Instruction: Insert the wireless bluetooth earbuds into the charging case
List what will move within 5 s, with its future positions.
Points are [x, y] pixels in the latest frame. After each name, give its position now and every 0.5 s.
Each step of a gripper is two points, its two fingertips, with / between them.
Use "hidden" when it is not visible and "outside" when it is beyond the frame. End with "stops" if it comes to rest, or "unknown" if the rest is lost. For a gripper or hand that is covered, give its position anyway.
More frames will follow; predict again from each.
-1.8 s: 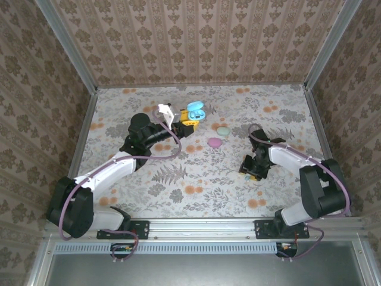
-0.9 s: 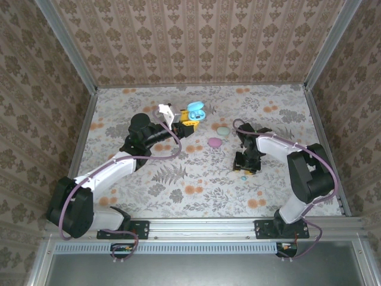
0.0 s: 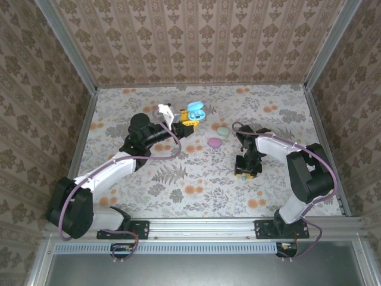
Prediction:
blue charging case: [196, 111] [195, 111] [197, 113] [202, 117] [203, 119] [203, 119] [203, 119] [203, 119] [203, 119] [206, 123] [208, 126]
robot's left gripper: [194, 115]/[198, 121] [194, 115]/[197, 121] [195, 116]/[198, 121] [200, 121]/[203, 126] [202, 122]/[204, 128] [202, 122]/[204, 128] [202, 122]/[204, 128] [202, 122]/[204, 128] [202, 122]/[204, 128] [206, 129]/[208, 135] [206, 130]/[208, 135]

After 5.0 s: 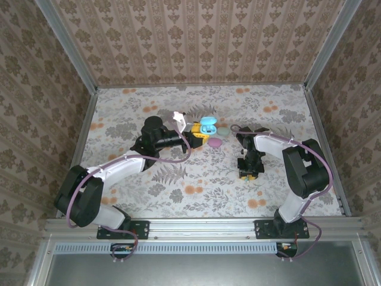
blue charging case: [208, 126] [205, 122] [199, 118] [191, 114] [191, 116] [190, 116] [190, 116] [191, 116] [196, 118] [207, 123] [213, 124]
blue earbud: [246, 179] hidden hidden [200, 114] [195, 117] [194, 119] [194, 120] [195, 120] [200, 122] [211, 126] [217, 127]
robot's left gripper: [206, 130]/[208, 135] [205, 128]/[207, 134] [196, 118]/[199, 124] [190, 118]/[193, 124] [190, 120]/[193, 126] [190, 120]/[192, 126] [190, 120]/[193, 125] [191, 120]/[193, 126] [191, 120]/[193, 126] [207, 127]/[208, 133] [211, 128]/[213, 134]
robot's right gripper: [244, 179]/[248, 179] [240, 171]/[244, 172] [223, 126]/[226, 127] [200, 111]/[202, 111] [196, 113]/[198, 113] [195, 116]/[197, 116] [195, 115]/[197, 115] [195, 115]/[199, 115] [199, 114]/[204, 114] [224, 102]/[231, 105] [218, 108]/[225, 112]

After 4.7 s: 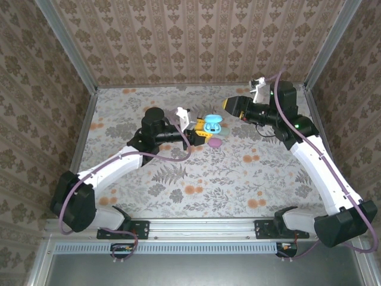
blue charging case: [213, 125] [213, 124] [212, 122] [209, 118] [207, 115] [205, 114] [213, 119] [220, 142] [215, 157] stops
robot's left gripper: [210, 127]/[212, 134] [211, 128]/[213, 134] [210, 123]/[212, 130] [207, 118]/[209, 124] [206, 115]/[208, 121] [205, 114]/[208, 122] [195, 109]/[205, 126] [182, 107]/[196, 121] [180, 106]/[195, 120] [176, 106]/[192, 119] [126, 118]/[148, 120]
robot's right gripper: [223, 104]/[230, 108] [217, 109]/[223, 113] [214, 112]/[221, 116] [211, 115]/[216, 120] [208, 112]/[210, 117] [206, 113]/[207, 116] [211, 114]/[213, 117] [220, 140]/[223, 143] [213, 154]/[217, 157] [218, 155]/[228, 161] [253, 135]/[274, 137]

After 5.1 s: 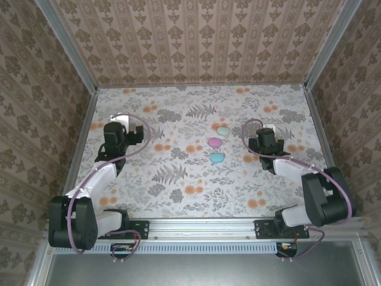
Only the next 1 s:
robot's left gripper: [116, 126]/[138, 126] [115, 137]/[135, 137] [116, 135]/[137, 135]
robot's right gripper: [255, 141]/[275, 142] [255, 140]/[274, 139] [254, 133]/[275, 132]

